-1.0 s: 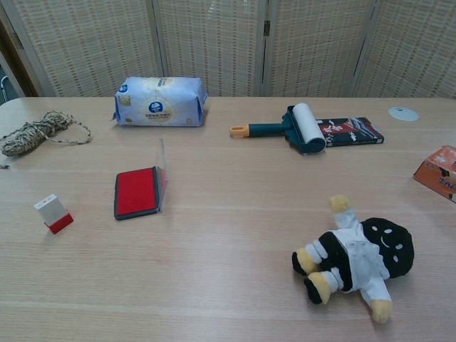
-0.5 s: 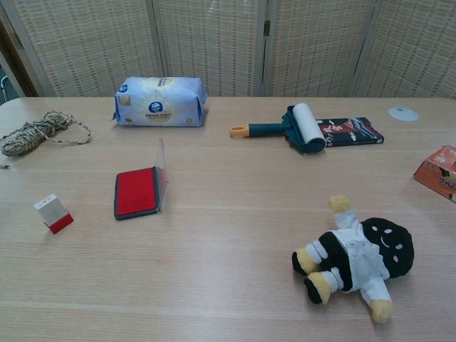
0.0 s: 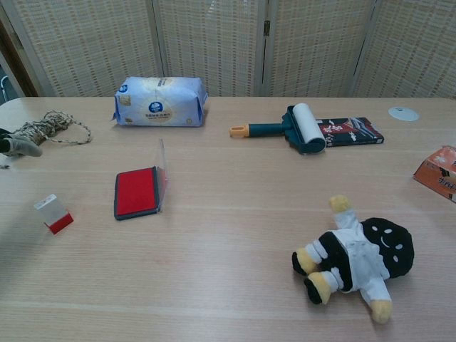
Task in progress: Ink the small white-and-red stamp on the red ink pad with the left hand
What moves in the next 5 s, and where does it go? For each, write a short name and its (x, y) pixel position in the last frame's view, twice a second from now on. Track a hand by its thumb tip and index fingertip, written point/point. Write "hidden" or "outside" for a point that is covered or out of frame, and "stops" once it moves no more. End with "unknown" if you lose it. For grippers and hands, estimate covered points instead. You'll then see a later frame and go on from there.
small white-and-red stamp: (54, 214) (54, 214) (54, 214) (54, 214) (48, 218) (45, 222) (42, 217) (49, 199) (80, 183) (109, 176) (121, 182)
left robot hand: (0, 196)/(41, 152) (17, 209)/(61, 169) (25, 216)/(61, 184) (30, 220)/(61, 194) (31, 222)/(53, 202) (32, 224)/(50, 207) (28, 219)/(44, 202) (35, 201)/(50, 183) (68, 183)/(82, 168) (99, 174)/(111, 162) (112, 180)/(123, 168)

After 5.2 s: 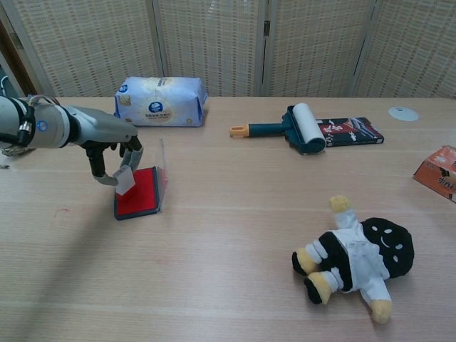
small white-and-red stamp: (125, 184) (122, 187) (120, 189) (111, 186) (81, 184) (53, 197) (51, 209) (47, 214) (47, 217) (48, 215) (49, 213)
left robot hand: (117, 182)/(127, 170) (114, 186)/(123, 173) (112, 189)/(120, 175) (101, 185)/(109, 171) (70, 184)/(78, 168) (41, 198)/(49, 180) (39, 211)/(47, 192) (34, 216)/(42, 198) (35, 220)/(43, 201) (27, 216)/(49, 186) outside

